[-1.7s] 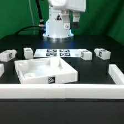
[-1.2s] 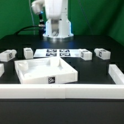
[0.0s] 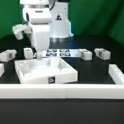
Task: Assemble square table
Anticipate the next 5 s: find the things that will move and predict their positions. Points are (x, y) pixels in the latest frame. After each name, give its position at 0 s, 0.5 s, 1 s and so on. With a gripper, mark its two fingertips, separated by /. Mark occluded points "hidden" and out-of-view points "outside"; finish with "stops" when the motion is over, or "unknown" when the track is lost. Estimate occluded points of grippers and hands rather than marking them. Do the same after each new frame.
white square tabletop: (45, 71) (45, 71) (45, 71) (45, 71) (57, 73) (80, 75) (89, 76) stops
gripper: (38, 59)/(34, 53) (37, 67)/(34, 60) (36, 65)/(35, 62) (35, 63)/(35, 63) (49, 64)/(49, 64) (75, 66)/(75, 65) (82, 67)/(81, 66) (82, 68)/(81, 66) (82, 72)/(80, 62) (82, 72)/(80, 62) (94, 55)/(95, 47)

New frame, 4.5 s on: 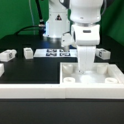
gripper: (82, 72)/(80, 62) (94, 55)/(95, 47) (98, 49)/(105, 43) (105, 48)/(117, 44) (104, 48)/(118, 45) (110, 49)/(122, 45) (106, 49)/(118, 45) (104, 49)/(116, 45) (101, 48)/(113, 44) (99, 52)/(112, 50) (99, 55)/(113, 53)

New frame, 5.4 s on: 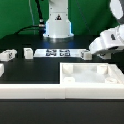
white table leg: (103, 54) (102, 47) (101, 39) (100, 33) (99, 31) (105, 29) (109, 32) (110, 41) (112, 50) (113, 56) (113, 59)
gripper: (103, 55)/(109, 54) (103, 55)/(109, 54) (101, 36)/(108, 35) (100, 35)/(107, 35) (97, 30)/(105, 29) (99, 31)/(108, 30) (101, 24)/(111, 23) (99, 42)/(109, 41) (109, 48)/(118, 46) (109, 46)/(119, 45) (109, 52)/(119, 51)

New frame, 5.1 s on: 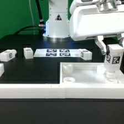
white table leg: (114, 60) (115, 63) (115, 65) (115, 67) stops
gripper: (108, 53)/(118, 52) (110, 56)/(120, 55) (110, 58)/(120, 56) (107, 58)/(123, 56) (103, 58)/outside (103, 58)/outside (107, 61)/outside (99, 59)/(123, 54) (102, 61)/outside (107, 67)/outside (109, 66)/(121, 65)

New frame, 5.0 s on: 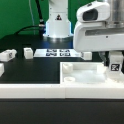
white table leg: (115, 67) (113, 67) (112, 67) (111, 67) (111, 67) (110, 67) (111, 67) (112, 68) (111, 68) stops
gripper: (109, 66)/(121, 65) (107, 64)/(118, 66) (109, 65)/(115, 66) (103, 63)/(123, 65) (102, 62)/outside (100, 63)/(120, 61) (105, 63)/(116, 62) (108, 62)/(118, 64) (110, 62)/(115, 64) (106, 61)/outside (101, 62)/outside

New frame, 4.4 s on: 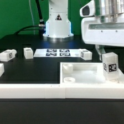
white table leg: (111, 68) (111, 68) (111, 68) (111, 68) (112, 68) (113, 68) (113, 68) (113, 68) (113, 69) (113, 69) (112, 69)
gripper: (106, 60)/outside (103, 62)/outside (98, 64)/(123, 62) (105, 63)/(117, 63) (111, 61)/(121, 63) (113, 62)/(119, 64) (106, 61)/outside (102, 63)/outside (106, 63)/(123, 63) (108, 62)/(119, 64) (108, 62)/(113, 65)

